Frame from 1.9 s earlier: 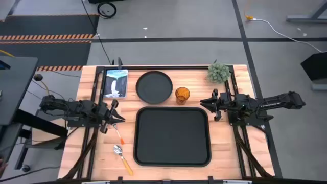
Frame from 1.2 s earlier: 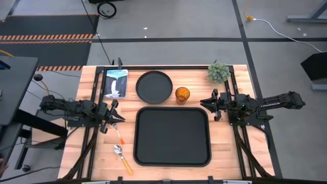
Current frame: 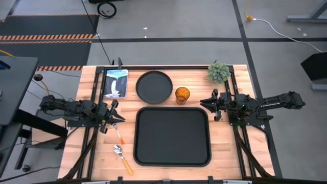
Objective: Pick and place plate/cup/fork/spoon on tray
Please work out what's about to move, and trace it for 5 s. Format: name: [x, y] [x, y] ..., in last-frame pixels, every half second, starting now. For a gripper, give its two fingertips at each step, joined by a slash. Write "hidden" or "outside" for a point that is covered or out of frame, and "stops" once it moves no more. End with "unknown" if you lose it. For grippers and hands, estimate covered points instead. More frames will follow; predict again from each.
robot's left gripper: [125, 120]/[125, 121] [126, 115]/[125, 117] [124, 108]/[124, 110] [124, 106]/[124, 107] [137, 105]/[137, 106] [147, 103]/[147, 105] [159, 101]/[160, 102] [167, 92]/[167, 94] [173, 85]/[174, 87] [176, 86]/[179, 88] [175, 86]/[180, 90]

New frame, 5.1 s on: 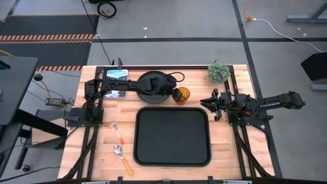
amber cup: [182, 96] [182, 96] [182, 95] [183, 95] [184, 94] [187, 98] [193, 110] [196, 117] stops
robot's left gripper: [174, 87]/[179, 91] [174, 90]/[178, 93] [175, 91]/[177, 93] [175, 92]/[176, 92] [179, 89]/[179, 89] [184, 91]/[184, 91] [192, 103]/[192, 104] [192, 109]/[192, 110] [193, 110]/[193, 110] [193, 108]/[194, 111] [194, 105]/[197, 110]

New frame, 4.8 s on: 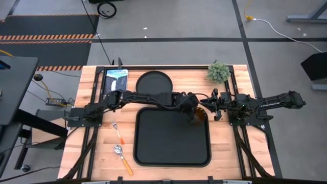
robot's left gripper: [194, 106]/[196, 110] [191, 106]/[193, 112] [183, 115]/[184, 120] [184, 119]/[186, 123] [190, 120]/[191, 124] [191, 117]/[192, 121] [192, 122]/[193, 126] [194, 120]/[195, 124] [195, 121]/[196, 125] [181, 117]/[181, 121] [164, 105]/[164, 109]

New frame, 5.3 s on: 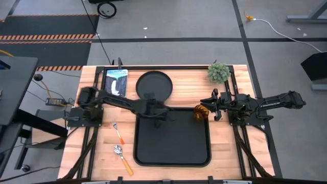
round black plate: [154, 87] [154, 87] [154, 87] [154, 87] [153, 88] [153, 92] [158, 92] [162, 104] [168, 122] [172, 132] [177, 137]
robot's left gripper: [155, 102]/[155, 106] [138, 94]/[141, 97] [132, 84]/[136, 86] [134, 88]/[139, 90] [135, 90]/[138, 91] [138, 89]/[138, 89] [142, 83]/[143, 83] [150, 92]/[150, 92] [156, 107]/[156, 107] [160, 117]/[160, 117] [172, 123]/[172, 124]

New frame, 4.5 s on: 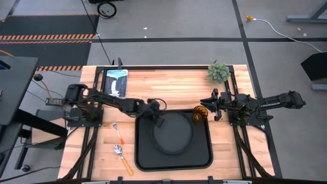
round black plate: [172, 132] [177, 137] [183, 142] [186, 145] stops
robot's left gripper: [160, 117]/[160, 117] [172, 123]/[172, 124] [176, 124]/[176, 125] [175, 124]/[176, 127] [154, 114]/[155, 117] [152, 110]/[153, 113] [152, 107]/[152, 110] [152, 102]/[152, 105] [133, 111]/[134, 112] [122, 118]/[122, 118] [112, 125]/[114, 125]

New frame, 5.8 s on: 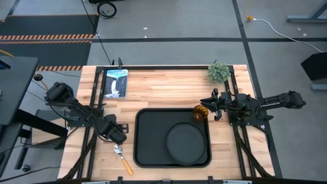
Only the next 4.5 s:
orange-handled fork: hidden hidden hidden [129, 129] [146, 134] [157, 140] [159, 143] stops
robot's left gripper: [115, 130]/[120, 130] [116, 131]/[118, 131] [117, 130]/[118, 130] [130, 126]/[130, 126] [148, 131]/[148, 131] [158, 134]/[158, 135] [163, 140]/[163, 140] [159, 140]/[159, 140] [158, 139]/[160, 139] [155, 145]/[159, 146]

